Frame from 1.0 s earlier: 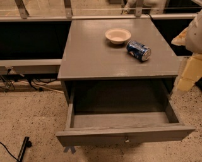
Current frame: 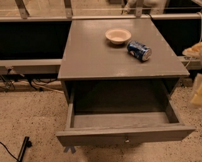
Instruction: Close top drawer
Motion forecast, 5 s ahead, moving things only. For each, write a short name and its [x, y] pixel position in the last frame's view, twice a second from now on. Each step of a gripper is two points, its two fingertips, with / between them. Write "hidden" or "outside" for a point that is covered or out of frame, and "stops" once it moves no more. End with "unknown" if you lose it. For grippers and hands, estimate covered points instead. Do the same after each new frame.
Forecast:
yellow-fingered robot gripper: [183, 53]/[192, 106] outside outside outside [196, 98]/[201, 148] [184, 123]/[184, 158] [172, 146]/[174, 153] [172, 145]/[173, 150] [170, 146]/[171, 149] [165, 147]/[166, 150] [160, 145]/[161, 148]

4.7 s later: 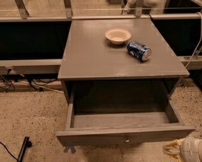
gray wooden drawer: [124, 116] [124, 116] [123, 116] [123, 113] [122, 107] [121, 101] [120, 96] [119, 93] [118, 91] stops
yellow-fingered robot gripper: [163, 147]/[164, 151] [159, 144]/[160, 147] [155, 140]/[156, 144] [151, 135]/[151, 139] [146, 128]/[146, 131] [141, 119]/[141, 122] [138, 113]/[138, 115] [135, 108]/[136, 111] [135, 106]/[135, 109] [135, 107]/[135, 110] [136, 111]/[136, 114]

